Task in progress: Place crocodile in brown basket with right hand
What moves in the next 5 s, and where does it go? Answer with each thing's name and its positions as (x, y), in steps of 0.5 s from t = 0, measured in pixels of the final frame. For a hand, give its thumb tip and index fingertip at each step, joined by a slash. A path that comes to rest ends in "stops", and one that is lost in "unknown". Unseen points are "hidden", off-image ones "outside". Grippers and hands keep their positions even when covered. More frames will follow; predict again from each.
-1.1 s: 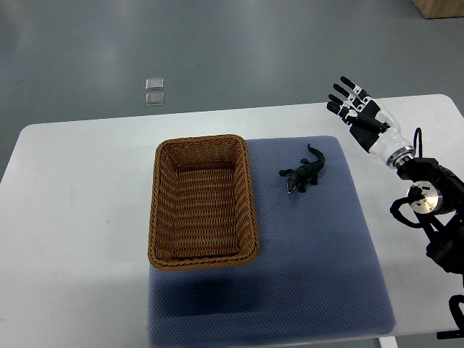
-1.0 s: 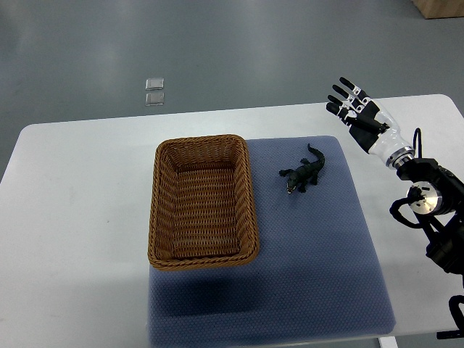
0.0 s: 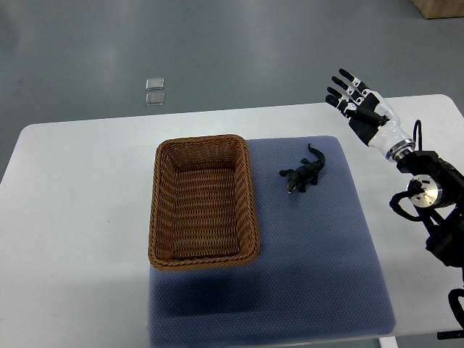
white and black robot hand: (345, 112)/(327, 99) (348, 110)/(328, 97) (327, 103)/(322, 92) (317, 114)/(310, 101) (320, 139)/(296, 123) (323, 164)/(282, 144) (320, 180)/(270, 163) (316, 189)/(267, 176) (326, 187)/(280, 174) (325, 187)/(286, 178) (323, 183)/(293, 178)

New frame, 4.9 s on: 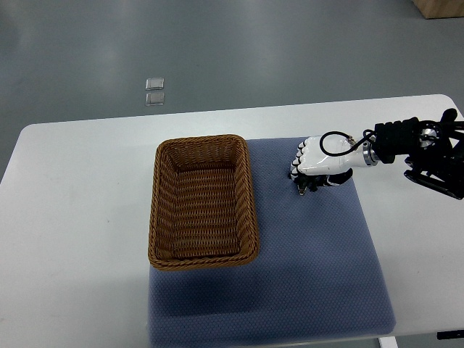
dark green toy crocodile: (312, 173) (312, 172) (310, 159) (292, 130) (236, 150) (213, 180) (206, 214) (204, 222) stops
white and black robot hand: (323, 183)/(293, 178) (323, 183)/(293, 178) (321, 172)/(291, 167) (304, 143)/(273, 137) (248, 162)/(213, 159) (224, 193)/(186, 192) (226, 189)/(176, 173) (256, 130)/(233, 80) (295, 105)/(300, 77) (311, 108)/(321, 96) (321, 106)/(327, 96)

